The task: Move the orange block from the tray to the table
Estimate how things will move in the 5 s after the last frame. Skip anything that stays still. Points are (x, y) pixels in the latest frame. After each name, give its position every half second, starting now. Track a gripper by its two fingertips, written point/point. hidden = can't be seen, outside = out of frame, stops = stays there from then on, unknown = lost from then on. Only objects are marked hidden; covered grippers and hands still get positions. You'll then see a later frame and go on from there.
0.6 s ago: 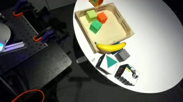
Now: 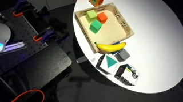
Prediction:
black robot gripper: outside outside outside outside outside outside outside outside outside (96, 2)/(104, 8) (97, 6)/(105, 15)

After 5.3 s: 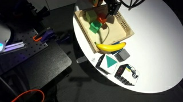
orange block: (102, 18) (102, 18) (102, 18) (102, 18) (100, 13) (99, 7) (98, 1) (92, 0) (88, 0) (89, 3) (89, 5)
black robot gripper: (98, 8)/(106, 18) (99, 10)/(107, 20) (100, 11)/(106, 21) (99, 13)/(104, 21) (98, 9)/(103, 15) (96, 5)/(102, 8) (95, 0)/(101, 1) outside outside outside (86, 0)/(93, 5)

